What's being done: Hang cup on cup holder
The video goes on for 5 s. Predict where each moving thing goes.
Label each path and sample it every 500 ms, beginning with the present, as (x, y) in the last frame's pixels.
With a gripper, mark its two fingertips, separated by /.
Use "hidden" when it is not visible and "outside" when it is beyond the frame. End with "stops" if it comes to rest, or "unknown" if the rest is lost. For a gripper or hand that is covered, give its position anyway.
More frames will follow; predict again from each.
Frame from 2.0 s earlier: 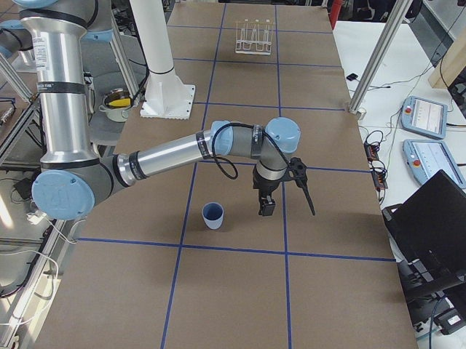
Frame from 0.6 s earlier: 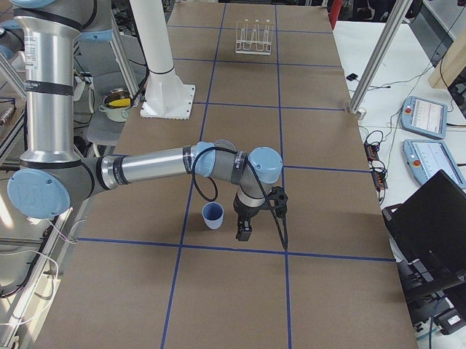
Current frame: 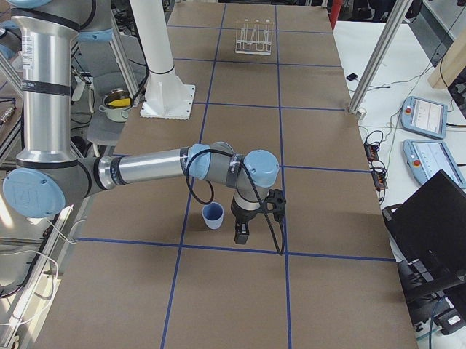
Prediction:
light blue cup: (213, 215) (213, 215) (213, 215) (213, 215) (213, 215) (213, 215) (213, 215) (213, 215) (215, 210) (217, 206) (228, 189)
robot's right gripper: (236, 213)/(237, 239) (236, 210)/(239, 236) (225, 211)/(229, 236) (222, 205)/(228, 227) (218, 206)/(224, 228) (216, 209)/(223, 231) (214, 213)/(220, 233) (214, 212)/(220, 231) (212, 214)/(217, 228) (216, 219)/(216, 220) (234, 195)/(234, 196)

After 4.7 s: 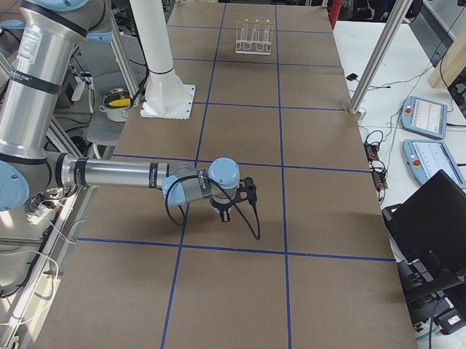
light blue cup: (218, 204) (236, 175) (254, 147) (273, 118) hidden hidden hidden hidden (245, 30) (243, 28) (239, 25)
robot's left gripper: outside outside/(263, 0) outside/(270, 3) (272, 8)/(275, 8) (271, 20)/(274, 17) (265, 32)/(268, 25) (260, 38)/(265, 31) (255, 40)/(262, 31) (248, 36)/(258, 21) (240, 32)/(251, 14) (234, 31)/(245, 14)
robot's right gripper: (222, 211)/(222, 212) (251, 178)/(251, 179) (273, 143)/(273, 144) (270, 117)/(270, 118) (263, 97)/(262, 98) (249, 84)/(248, 85) (253, 69)/(252, 70) (249, 57)/(248, 58) (241, 40)/(241, 41) (239, 33)/(238, 34) (234, 31)/(233, 32)

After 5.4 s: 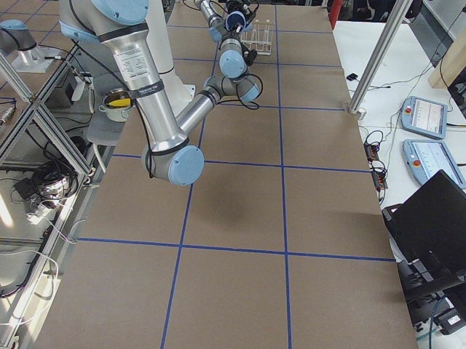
light blue cup: (236, 22) (234, 21) (233, 20) (232, 20) (232, 19) (232, 19) (231, 19) (230, 18) (245, 18) (257, 22) (270, 27)
robot's left gripper: (230, 30)/(243, 13) (229, 28)/(242, 11) (228, 28)/(241, 11) (227, 27)/(240, 11) (226, 27)/(239, 10) (226, 25)/(236, 13) (225, 23)/(235, 10) (226, 23)/(236, 11) (240, 21)/(249, 8) (258, 27)/(264, 14) (271, 31)/(276, 22)
robot's right gripper: (231, 29)/(230, 30) (228, 29)/(227, 30) (227, 28)/(226, 29) (227, 28)/(226, 28) (227, 27)/(226, 28) (228, 27)/(227, 29) (234, 22)/(224, 37) (242, 27)/(231, 45) (262, 52)/(253, 71) (285, 93)/(280, 115) (300, 137)/(299, 160)

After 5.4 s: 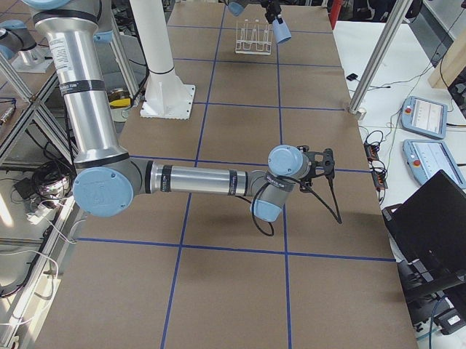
light blue cup: (281, 31) (276, 27) (271, 23) (269, 21) (269, 24) (269, 26) (268, 28) (267, 31) (266, 33) stops
robot's left gripper: (278, 28)/(281, 24) (278, 18)/(279, 20) (268, 12)/(268, 18) (267, 14)/(266, 20) (267, 16)/(266, 22) (267, 18)/(266, 24) (266, 20)/(266, 26) (267, 23)/(267, 29) (266, 26)/(265, 31) stops
robot's right gripper: (311, 165)/(314, 189) (314, 192)/(323, 215) (308, 196)/(318, 218) (297, 183)/(305, 206) (294, 181)/(301, 204) stops

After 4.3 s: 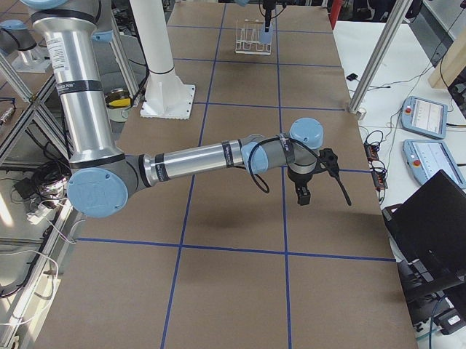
robot's left gripper: (265, 27)/(265, 32) (264, 28)/(264, 33) (265, 28)/(264, 33) (265, 26)/(264, 33) (265, 24)/(264, 31) (271, 12)/(269, 19) (273, 0)/(270, 7) outside/(261, 2) outside outside outside
robot's right gripper: (294, 179)/(301, 201) (293, 179)/(300, 201) (293, 178)/(300, 201) (293, 178)/(300, 200) (294, 178)/(300, 200) (294, 178)/(301, 201) (288, 181)/(295, 204) (275, 186)/(281, 209) (273, 189)/(279, 212) (270, 192)/(274, 215) (267, 194)/(271, 217)

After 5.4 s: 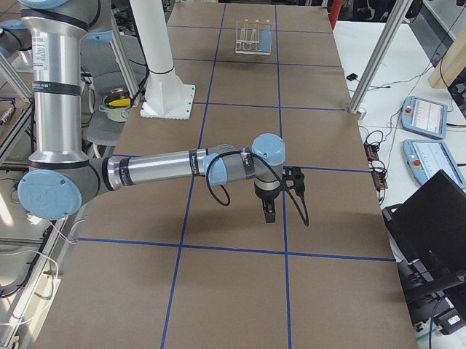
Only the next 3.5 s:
robot's right gripper: (265, 196)/(269, 219) (264, 197)/(268, 220) (259, 203)/(262, 227) (254, 212)/(257, 236) stops

